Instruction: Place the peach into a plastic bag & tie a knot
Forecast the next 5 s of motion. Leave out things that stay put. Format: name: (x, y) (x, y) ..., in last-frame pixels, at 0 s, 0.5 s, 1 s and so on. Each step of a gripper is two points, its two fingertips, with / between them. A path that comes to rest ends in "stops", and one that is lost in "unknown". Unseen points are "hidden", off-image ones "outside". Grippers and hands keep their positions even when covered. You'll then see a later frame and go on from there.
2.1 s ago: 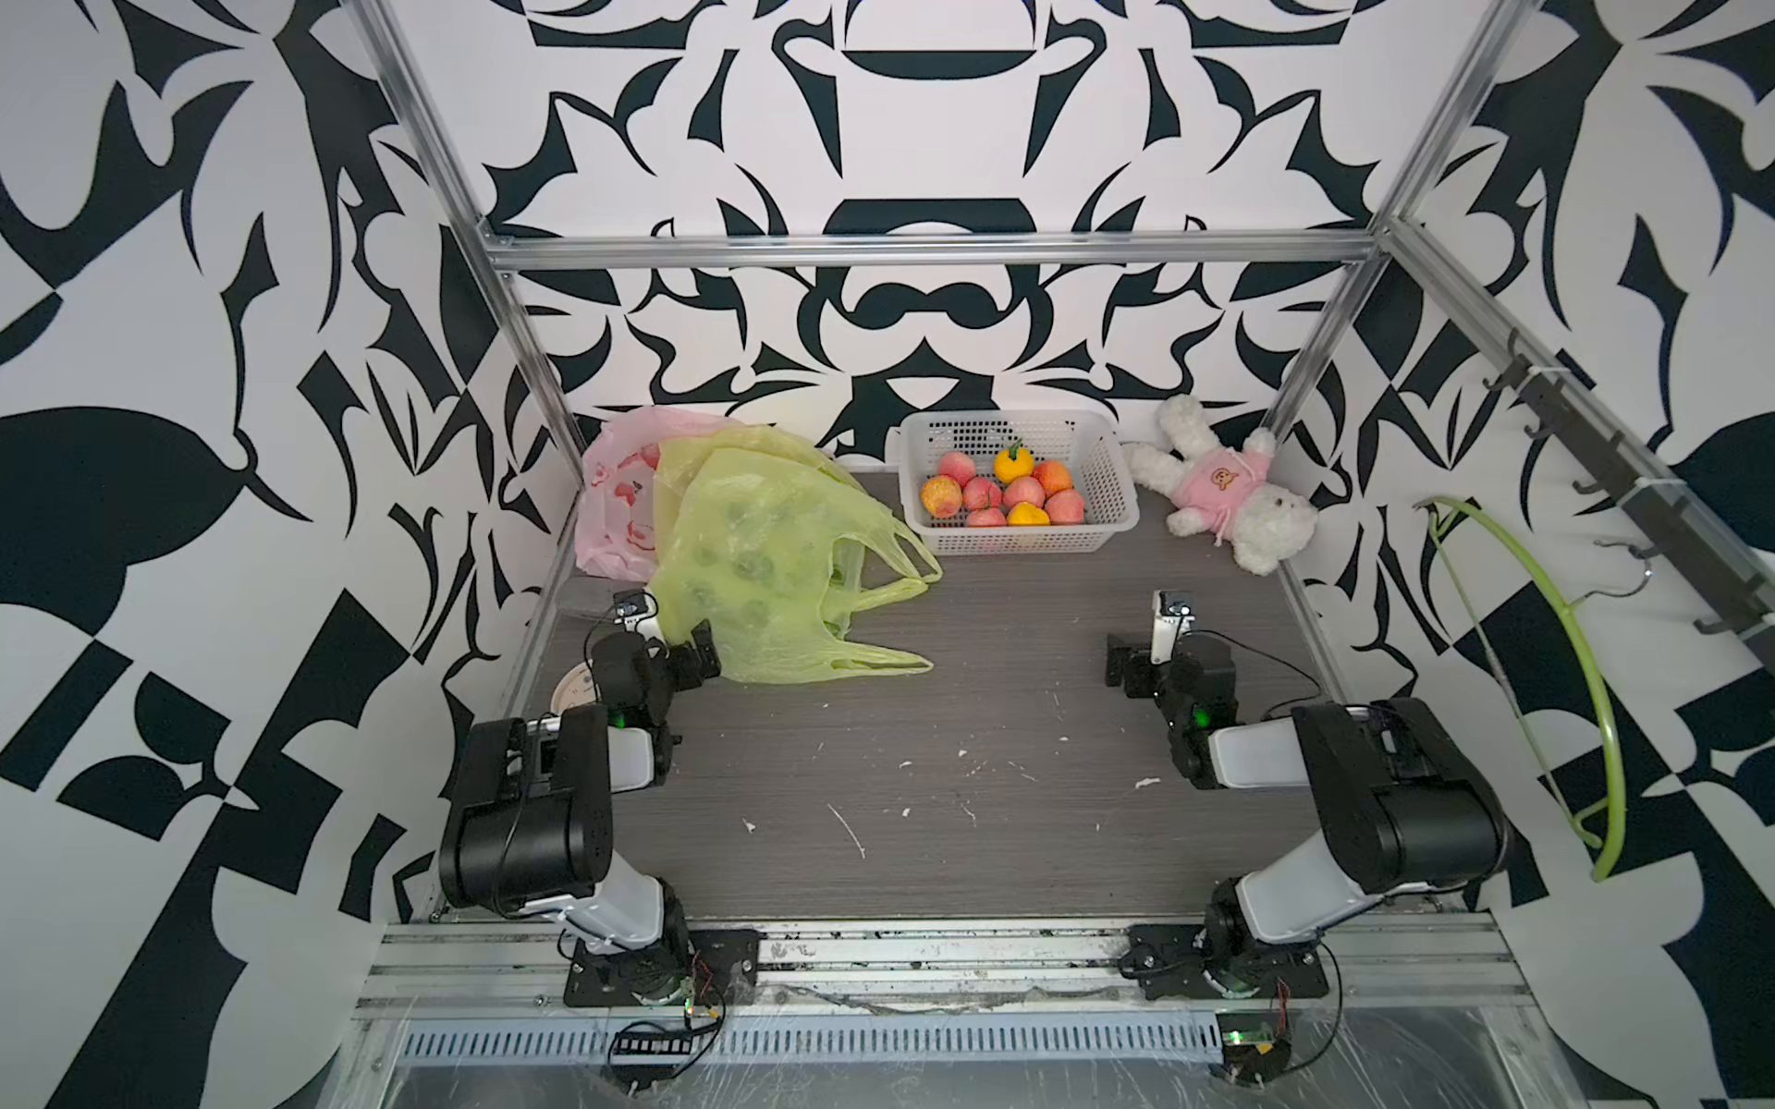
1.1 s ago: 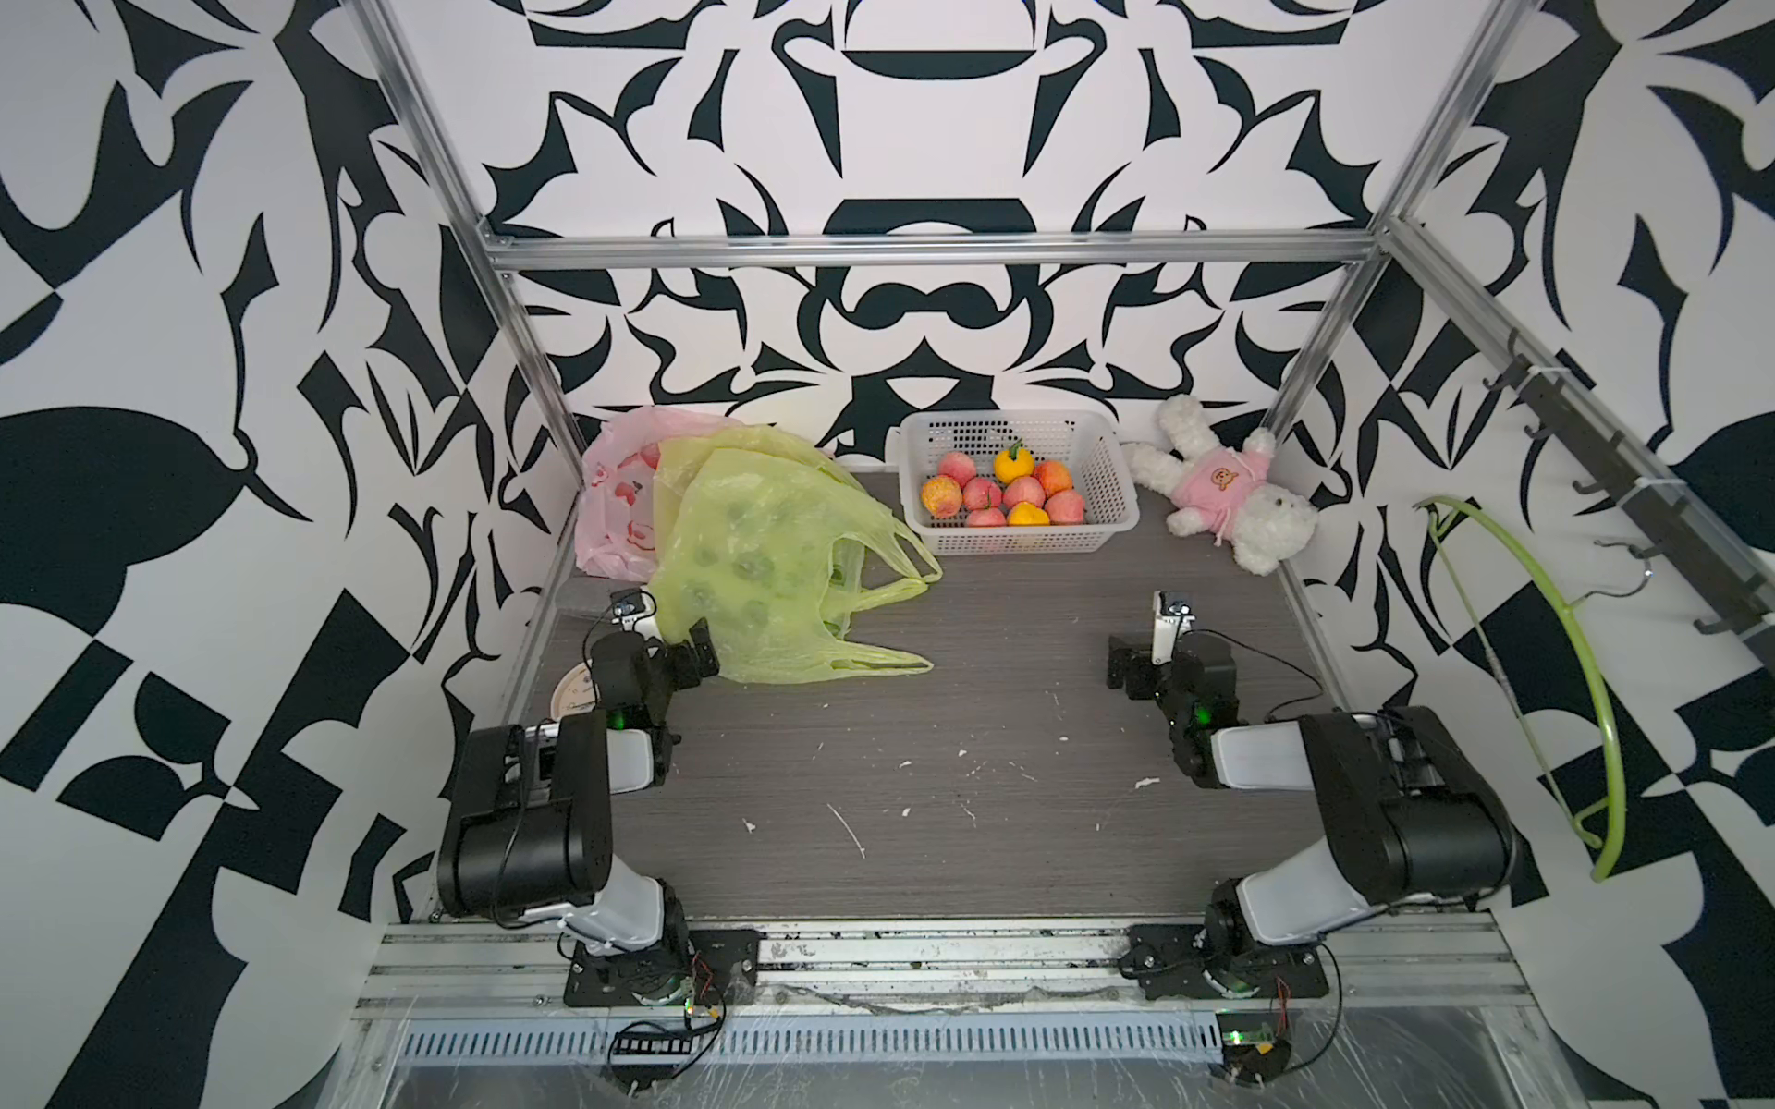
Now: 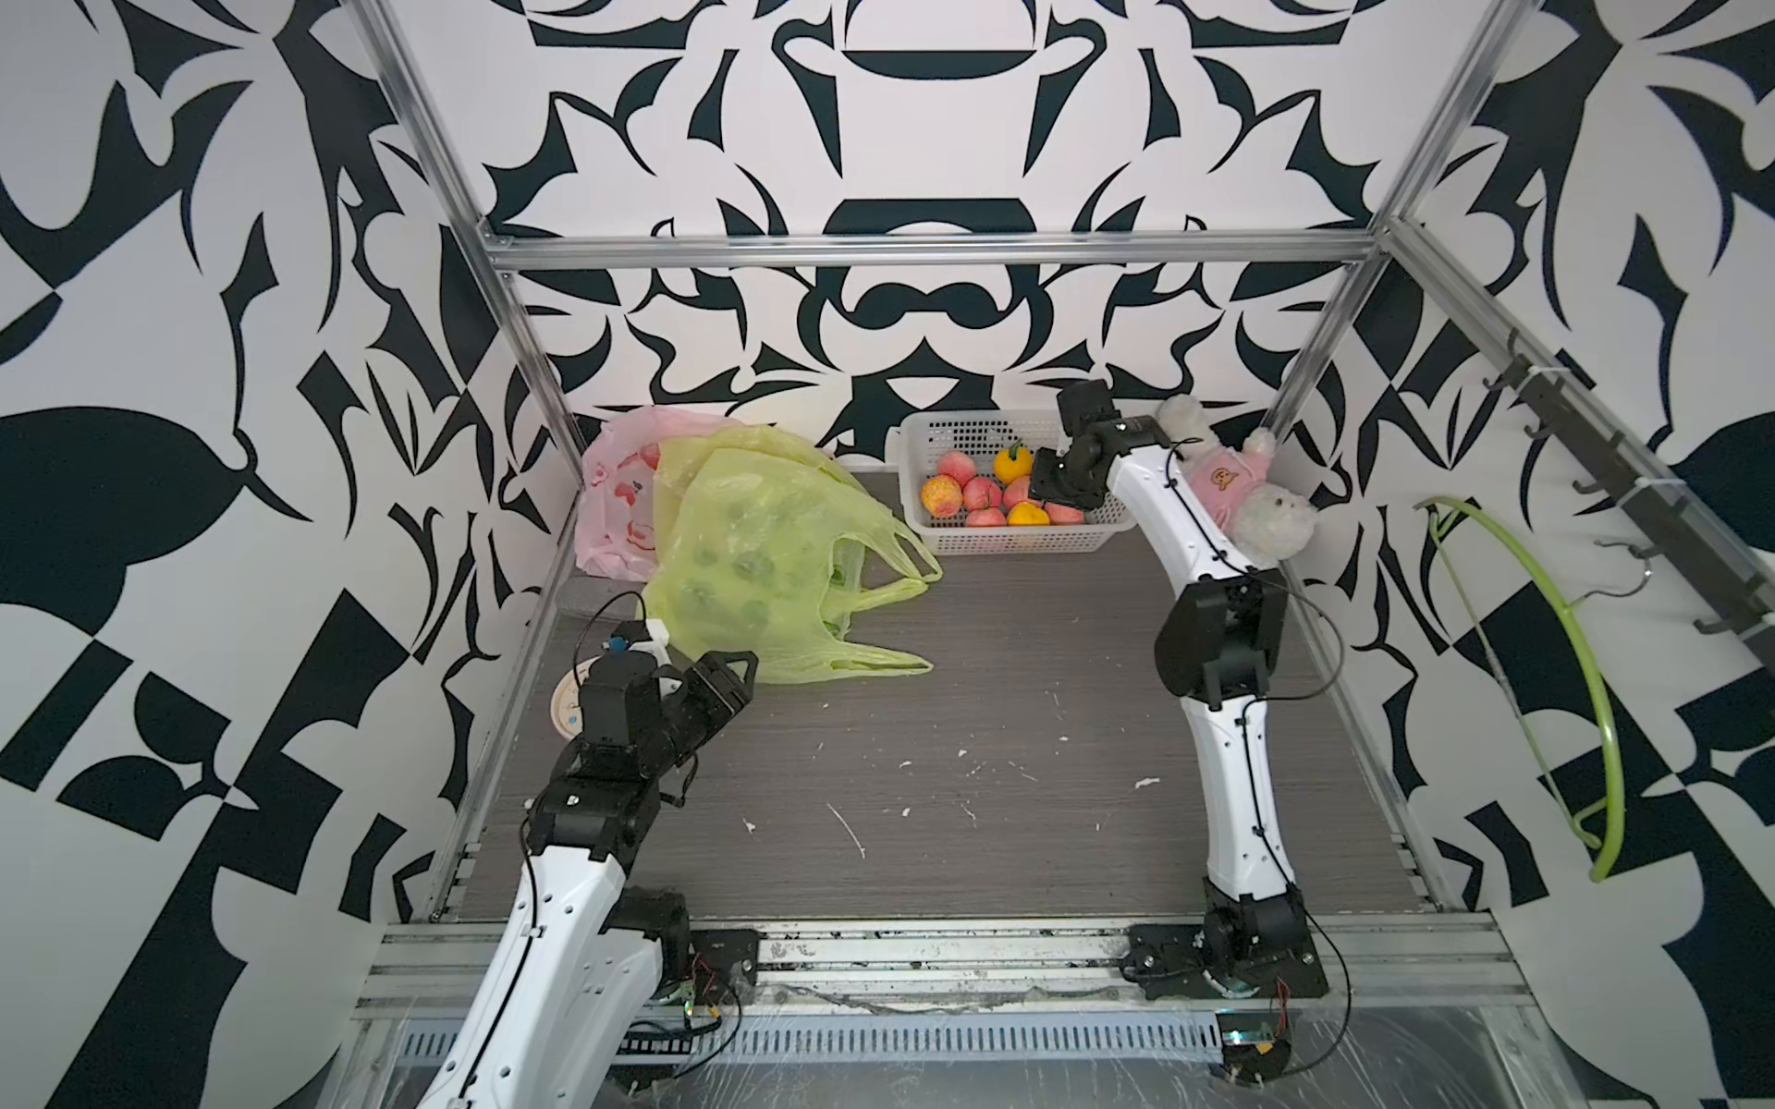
white plastic basket of fruit: (1015, 482) (1023, 499) (1018, 560) (1029, 610) (1098, 656) (1120, 668) stops
yellow-green plastic bag: (771, 563) (771, 563) (760, 568) (757, 571) (759, 580) (763, 584) (777, 591) (780, 591) (792, 593) (810, 597) (836, 627)
yellow peach: (1026, 518) (1029, 538) (1009, 596) (987, 635) (1047, 672) (1065, 680) stops
pink peach: (987, 521) (979, 532) (968, 574) (954, 599) (1019, 636) (1045, 645) stops
orange-red peach: (940, 496) (951, 502) (960, 535) (976, 566) (1048, 603) (1075, 612) stops
left gripper: (752, 657)/(749, 693) (757, 660)/(752, 693) (802, 649)/(799, 682) (899, 621)/(899, 652) (966, 612)/(966, 647) (939, 604)/(933, 635) (827, 613)/(797, 627) (839, 615)/(813, 627) (838, 603)/(820, 613) (840, 579)/(828, 586) (854, 590)/(846, 596)
right gripper: (1037, 466)/(1034, 494) (1051, 516)/(1048, 541) (1037, 596)/(1043, 618) (1021, 685)/(1029, 704) (1055, 726)/(1064, 748) (1058, 684)/(1056, 718) (1028, 659)/(1026, 693) (1011, 657)/(1015, 690) (1021, 653)/(1025, 687) (1041, 646)/(1043, 680) (1044, 643)/(1052, 677)

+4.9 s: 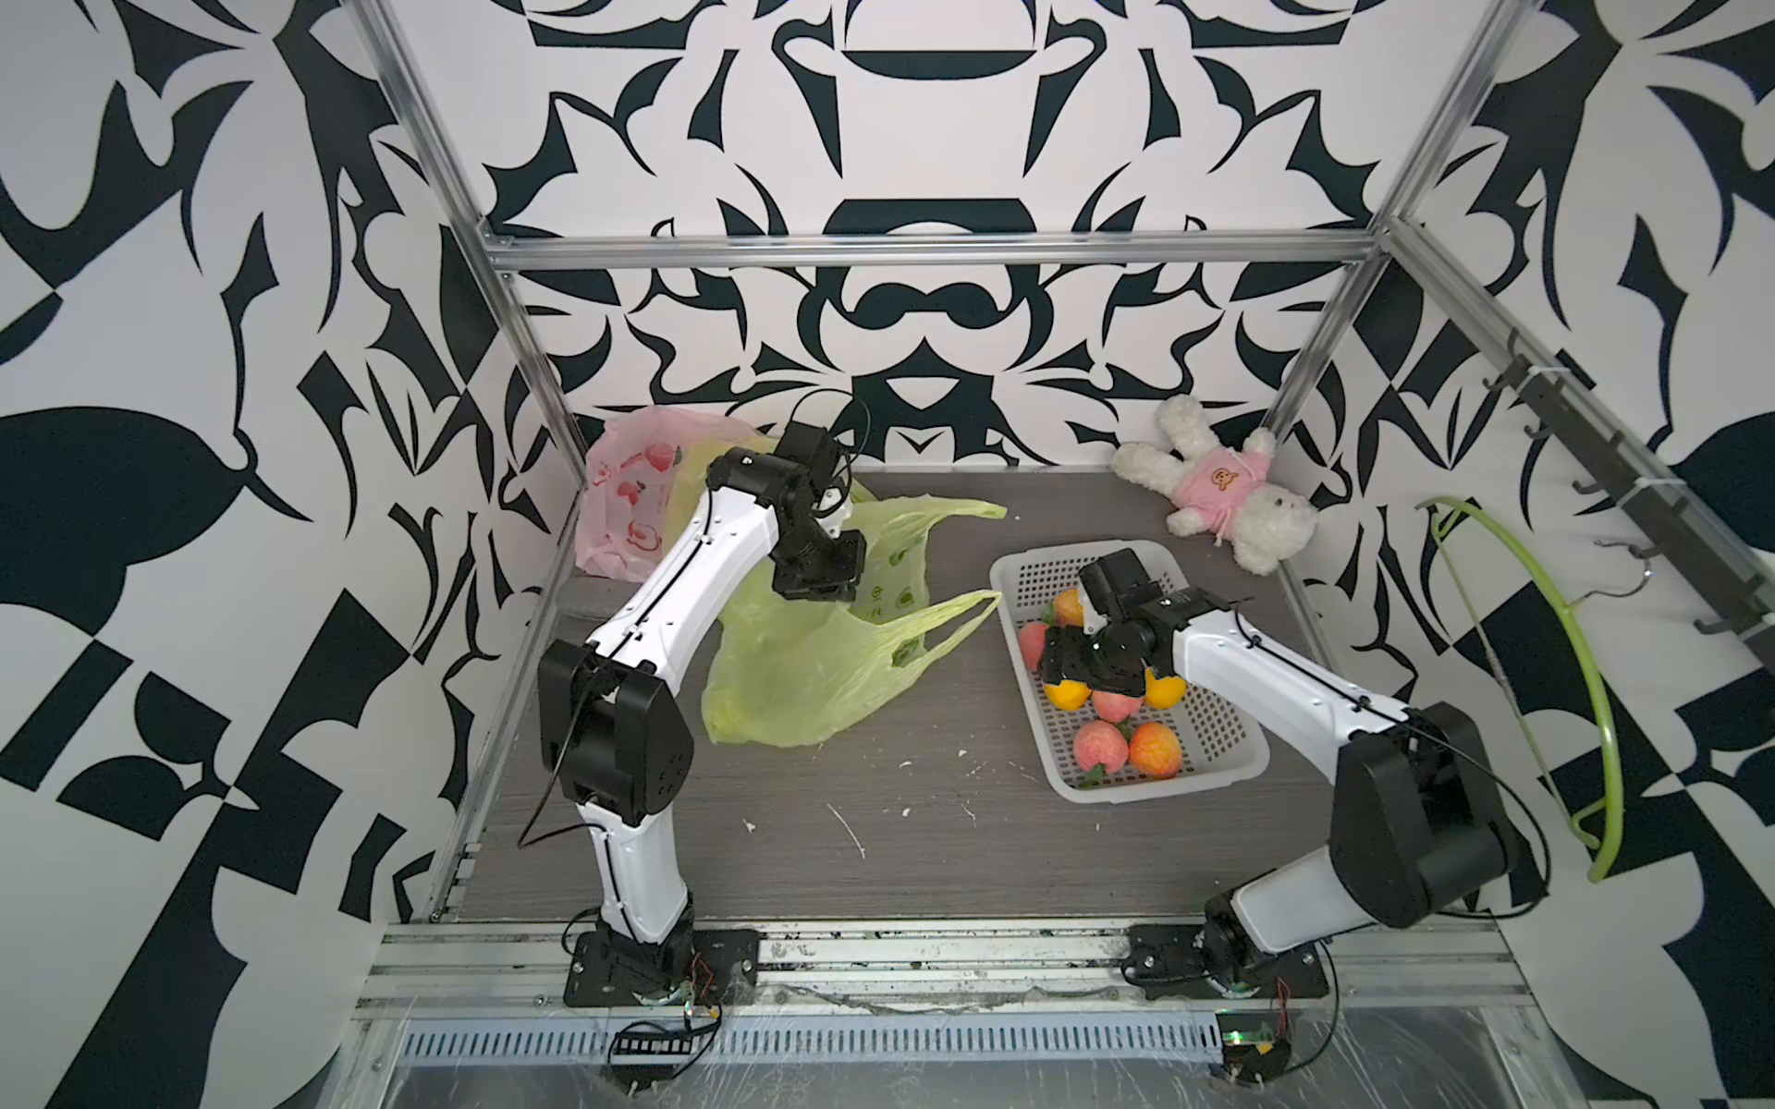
yellow-green plastic bag: (832, 627) (849, 628) (867, 629) (874, 630) (876, 630) (888, 623) (898, 628) stops
yellow peach: (1065, 685) (1052, 636) (1040, 588) (980, 570) (895, 604) (832, 642) stops
pink peach: (1040, 643) (1040, 643) (1040, 643) (1040, 643) (1040, 643) (1041, 644) (1042, 645) (1047, 629) (978, 585) (907, 620) (874, 674)
left gripper: (851, 591)/(843, 596) (865, 589)/(859, 596) (879, 588)/(876, 596) (890, 587)/(887, 595) stops
right gripper: (1046, 652)/(1054, 685) (1038, 610)/(1044, 646) (1029, 568)/(1033, 606) (973, 543)/(977, 579) (935, 548)/(937, 579) (1024, 559)/(1040, 594) (1026, 599)/(1046, 637) (1034, 606)/(1054, 641) (967, 566)/(981, 603) (1008, 545)/(1021, 582) (1075, 551)/(1089, 585)

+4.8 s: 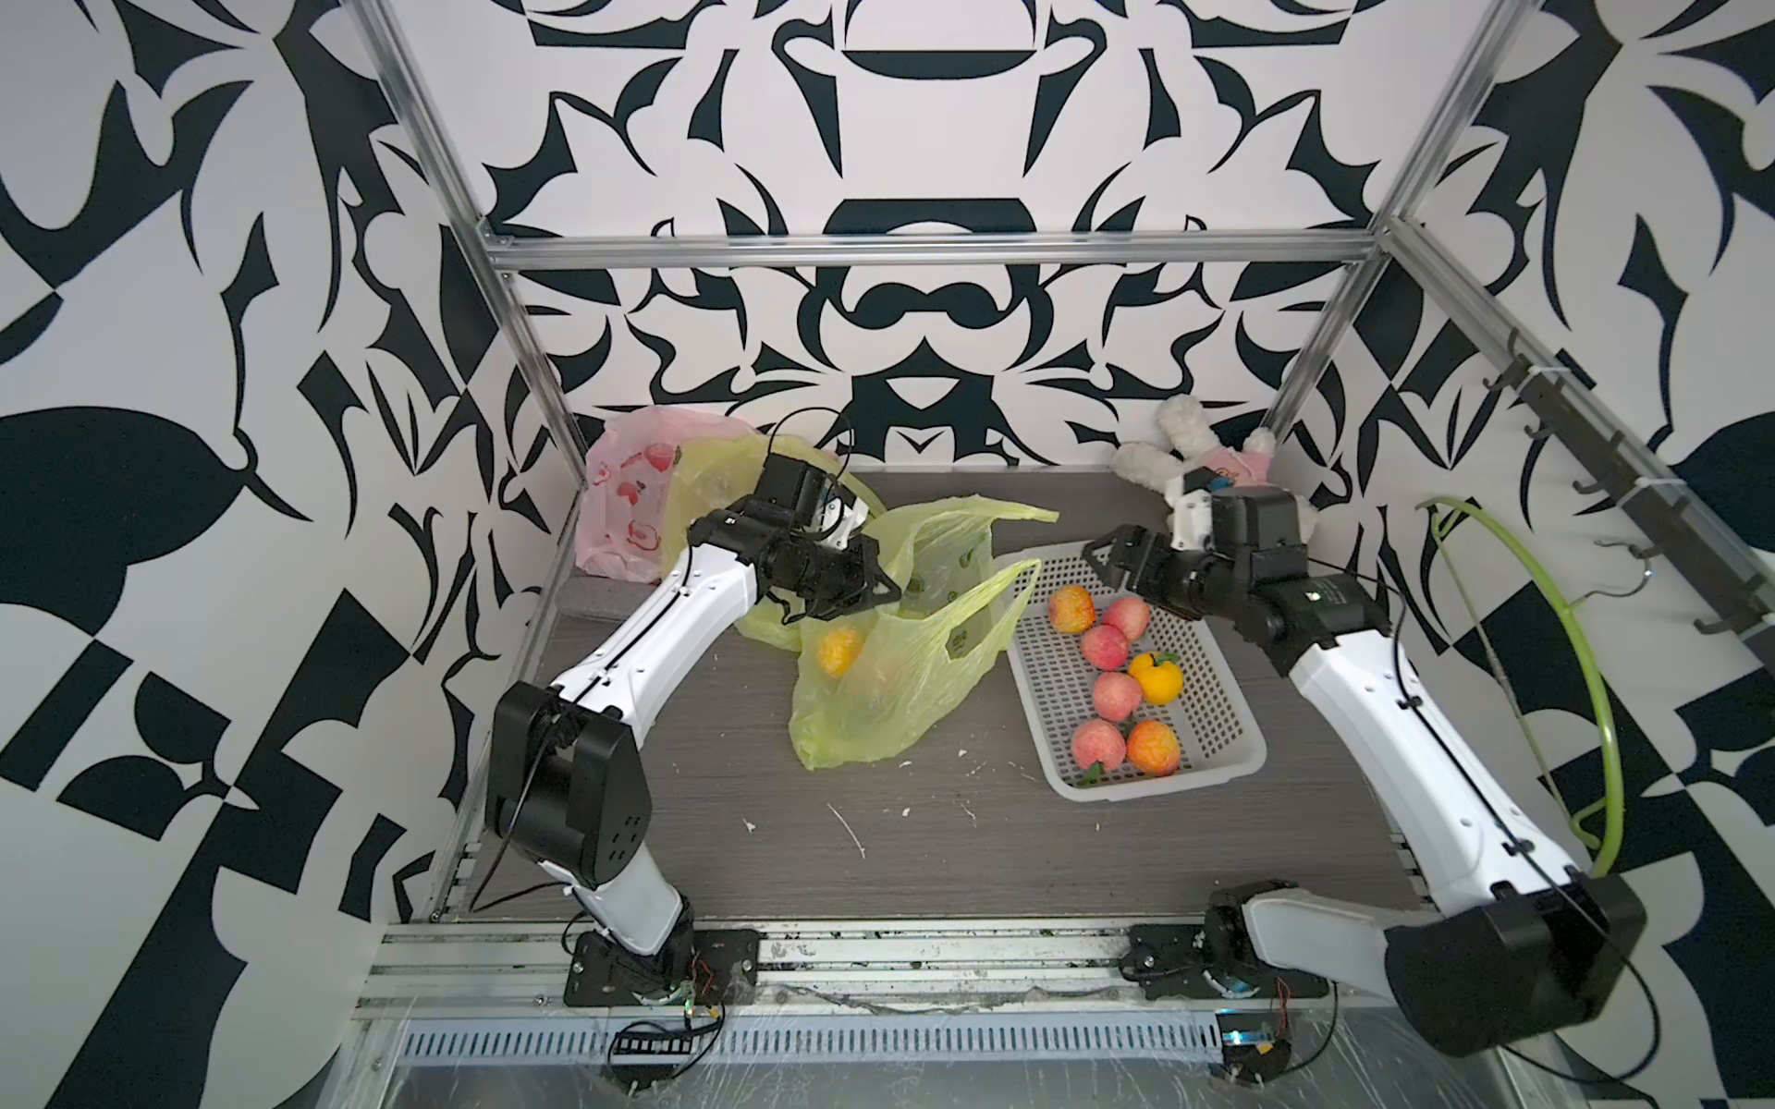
yellow-green plastic bag: (899, 638) (899, 638) (899, 638) (897, 639) (894, 641) (890, 643) (893, 643) (895, 643) (890, 638) (874, 652) (857, 652)
pink peach: (874, 674) (874, 674) (874, 674) (873, 675) (870, 677) (868, 679) (868, 679) (868, 680) (868, 685) (862, 693) (843, 696)
orange-red peach: (1071, 610) (1071, 610) (1071, 611) (1043, 622) (973, 645) (904, 668) (903, 671) (901, 674) (890, 679) (879, 685) (860, 690)
left gripper: (901, 591)/(899, 599) (901, 591)/(899, 599) (901, 591)/(899, 599) (901, 591)/(899, 599) (901, 592)/(899, 600) (901, 593)/(899, 602) (901, 593)/(899, 602) (901, 592)/(899, 601) (896, 577)/(893, 588) (862, 591)/(843, 635) (899, 574)/(879, 615)
right gripper: (1087, 543)/(1101, 579) (1058, 561)/(1071, 593) (1048, 582)/(1068, 610) (1039, 588)/(1062, 614) (1009, 567)/(1028, 597) (979, 546)/(993, 579) (985, 566)/(999, 599) (991, 579)/(1002, 608) (985, 554)/(987, 566) (913, 521)/(915, 532) (876, 521)/(879, 532)

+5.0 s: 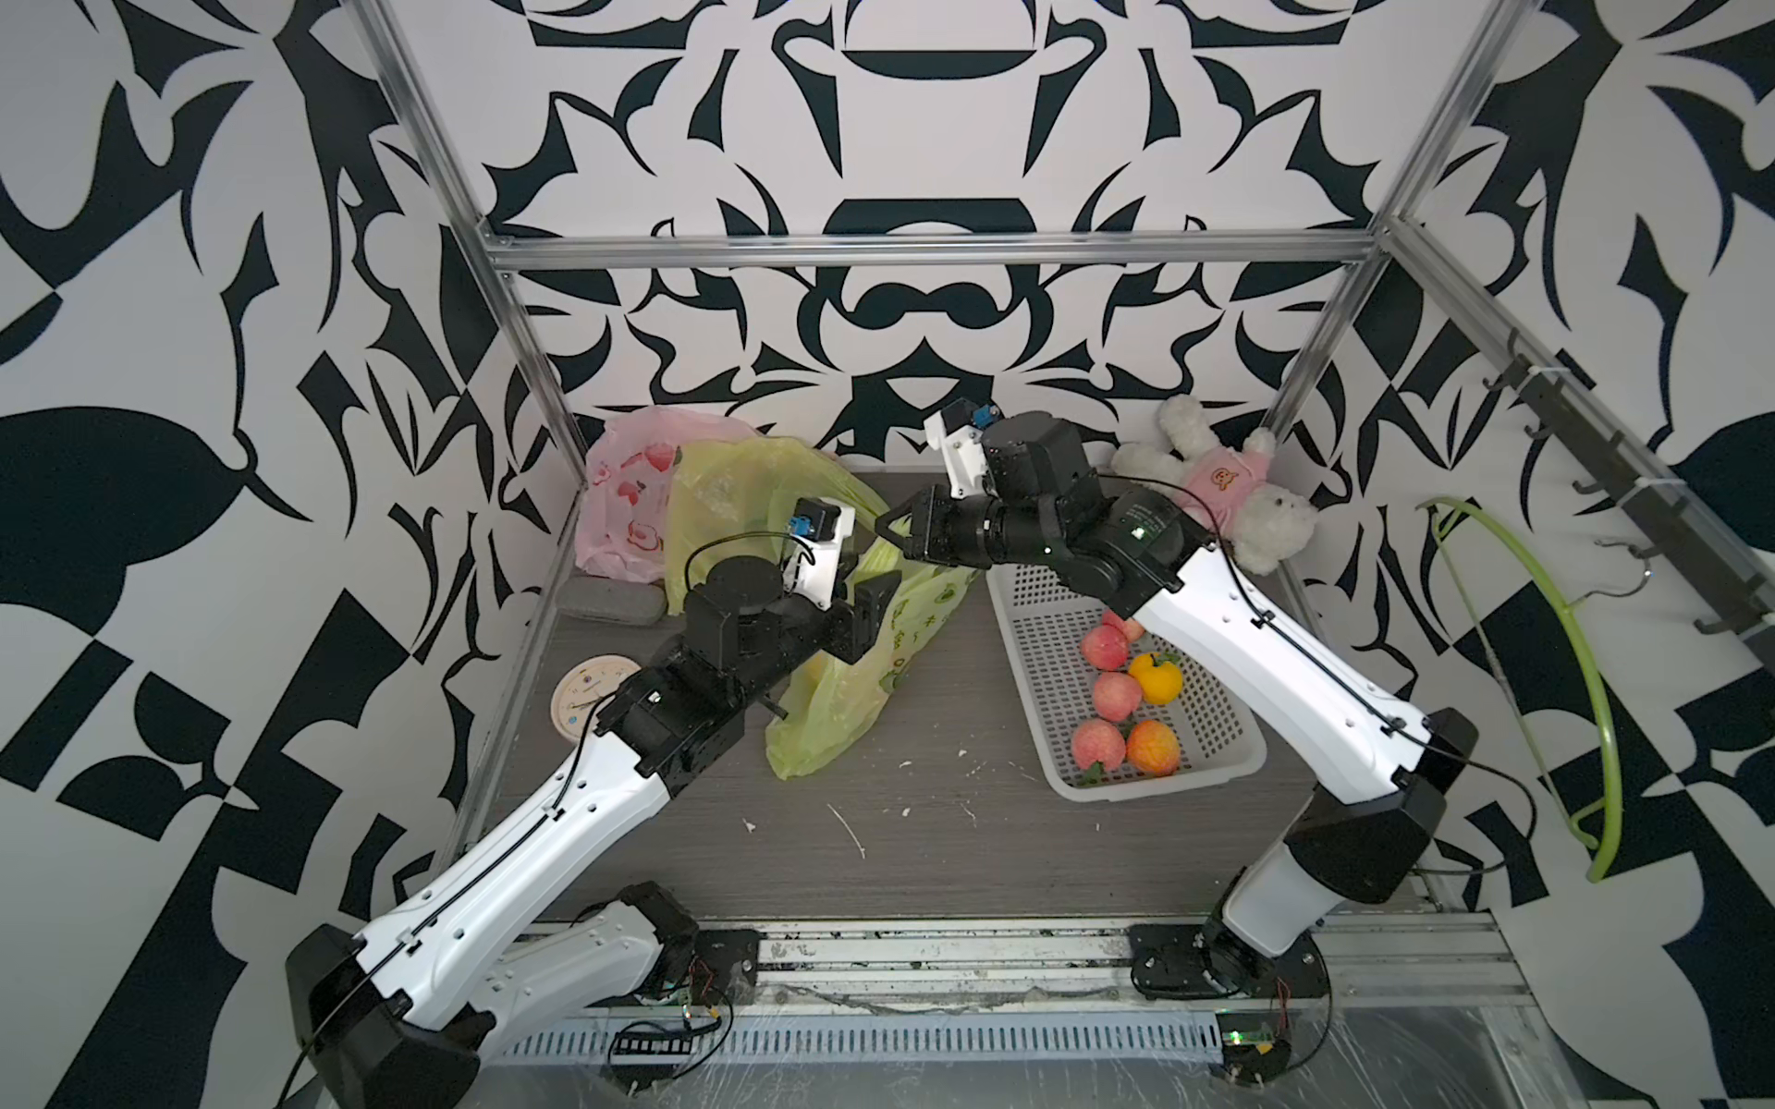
yellow-green plastic bag: (857, 652) (868, 657) (868, 635) (866, 637) (863, 640) (856, 639) (871, 651) (906, 695) (921, 715) stops
yellow peach: (826, 665) (835, 671) (824, 674) (821, 674) (819, 674) (810, 677) (841, 698) (900, 740) (924, 758) stops
pink peach: (843, 696) (860, 704) (846, 707) (842, 707) (839, 707) (834, 705) (850, 724) (889, 771) (907, 791) stops
orange-red peach: (860, 690) (874, 696) (860, 696) (856, 696) (853, 696) (848, 696) (884, 723) (933, 765) stops
left gripper: (899, 574)/(879, 615) (893, 568)/(876, 604) (882, 571)/(876, 585) (880, 573)/(874, 586) (877, 576)/(872, 587) (845, 572)/(839, 583) (834, 552)/(830, 561) (870, 574)/(868, 584) (894, 594)/(891, 604) (902, 585)/(900, 602) (917, 577)/(917, 599)
right gripper: (876, 521)/(879, 532) (874, 518)/(882, 541) (1073, 491)/(1082, 521) (1062, 499)/(1070, 525) (1050, 507)/(1059, 528) (1024, 505)/(1031, 523) (975, 513)/(978, 527) (916, 564)/(921, 577) (888, 580)/(892, 592) (888, 566)/(893, 579) (898, 553)/(901, 567)

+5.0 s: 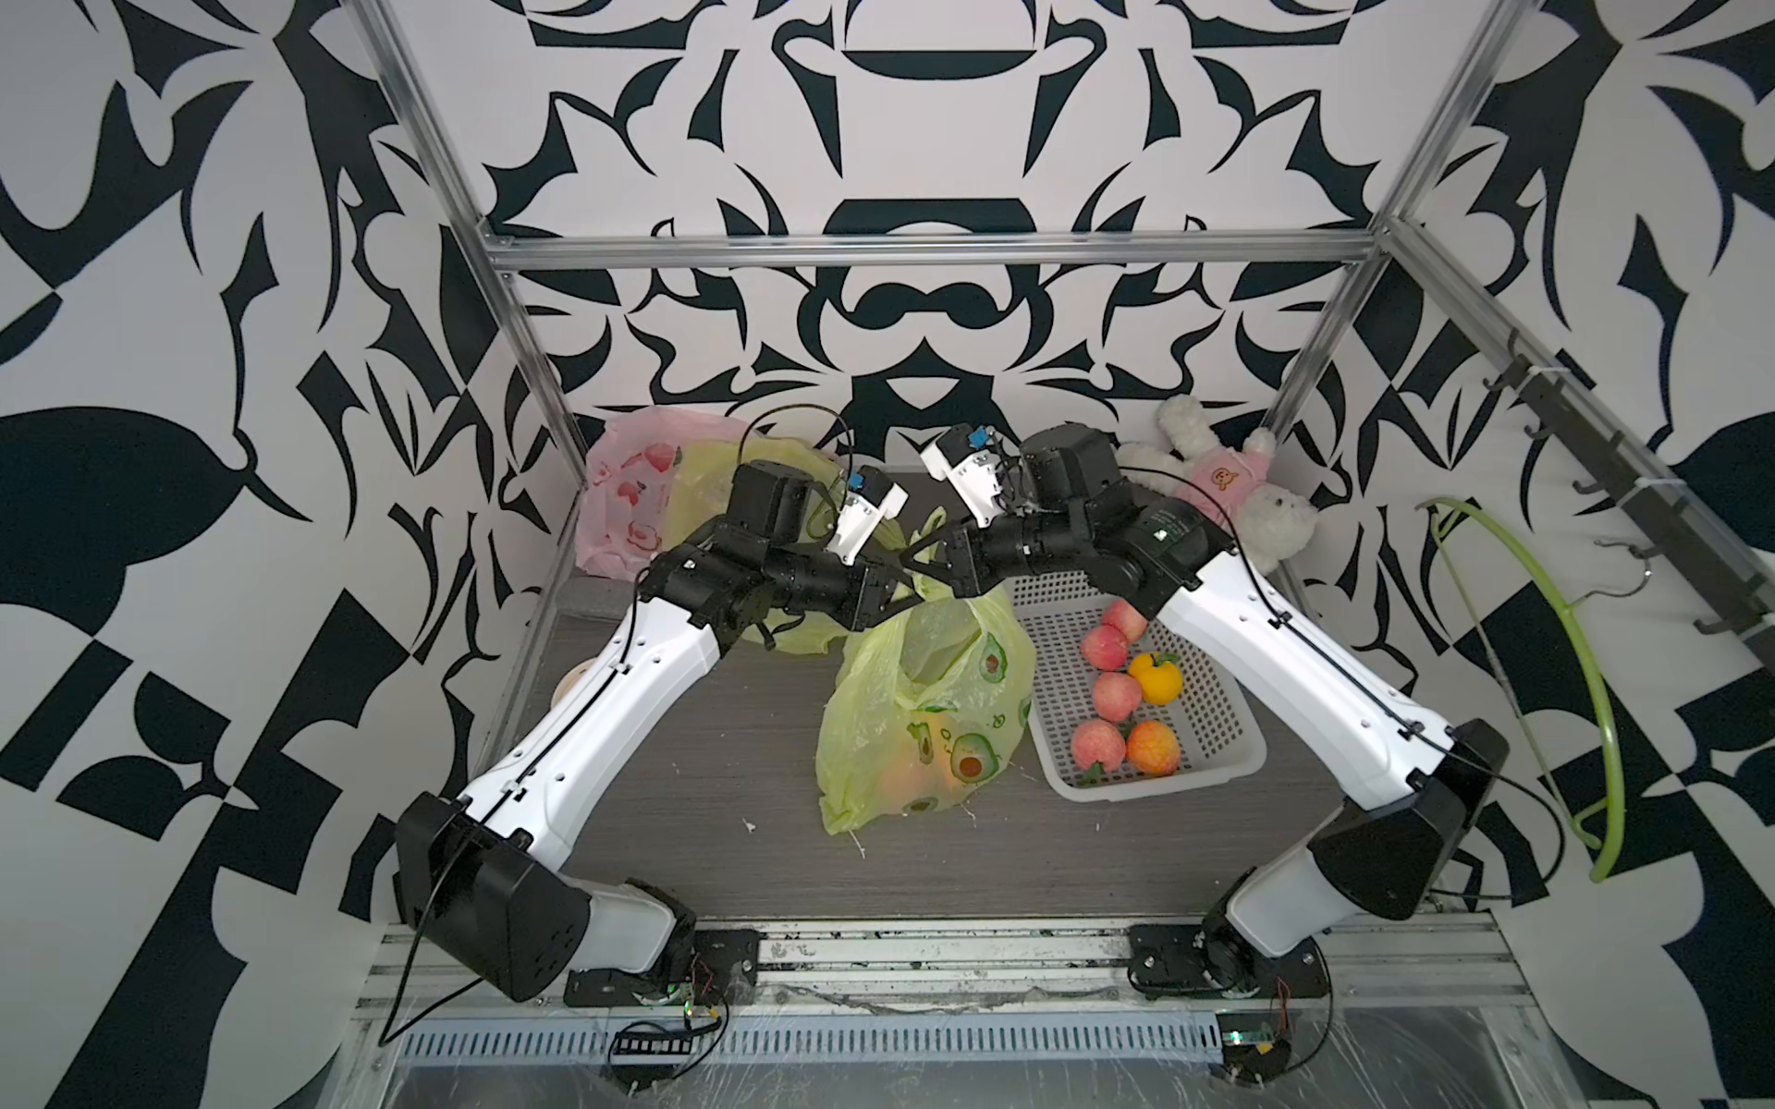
pink peach: (904, 782) (904, 778) (907, 771) (897, 751) (898, 746) (901, 739) (894, 739) stops
orange-red peach: (946, 771) (946, 767) (949, 762) (944, 748) (943, 743) (945, 733) (940, 735) stops
right gripper: (899, 552)/(901, 566) (893, 548)/(898, 564) (887, 541)/(893, 560) (885, 533)/(891, 555) (890, 532)/(895, 554) (895, 535)/(901, 557) (918, 519)/(927, 539) (935, 508)/(946, 527) (932, 511)/(946, 530) (938, 516)/(949, 532) (943, 521)/(948, 532)

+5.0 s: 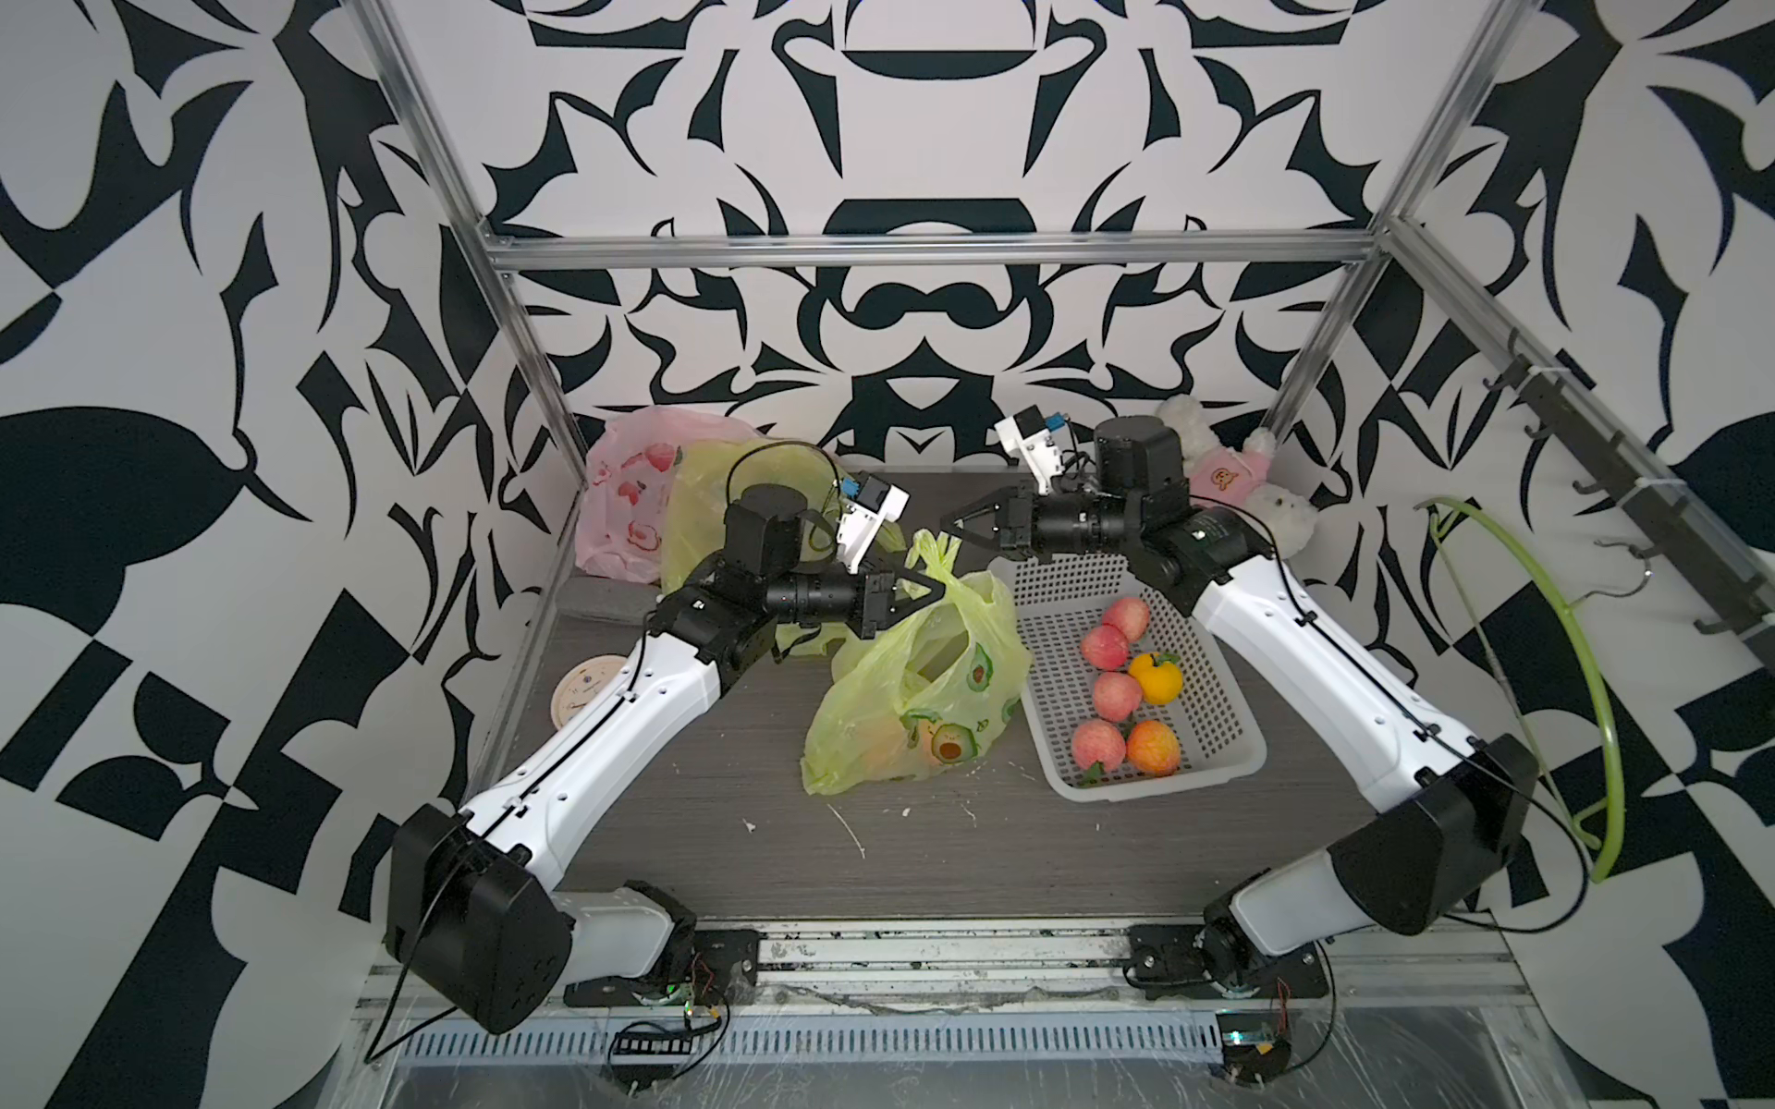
left gripper: (946, 585)/(946, 593) (939, 595)/(939, 604) (931, 602)/(931, 612) (918, 598)/(918, 608) (904, 596)/(904, 604) (889, 596)/(889, 607) (880, 592)/(882, 611) (878, 588)/(881, 614) (882, 592)/(886, 615) (892, 597)/(892, 610) (899, 593)/(899, 602)
right gripper: (943, 521)/(949, 532) (941, 521)/(947, 532) (942, 521)/(948, 532) (949, 524)/(955, 535) (943, 556)/(949, 568) (911, 627)/(917, 640) (894, 633)/(900, 647) (890, 619)/(896, 635) stops

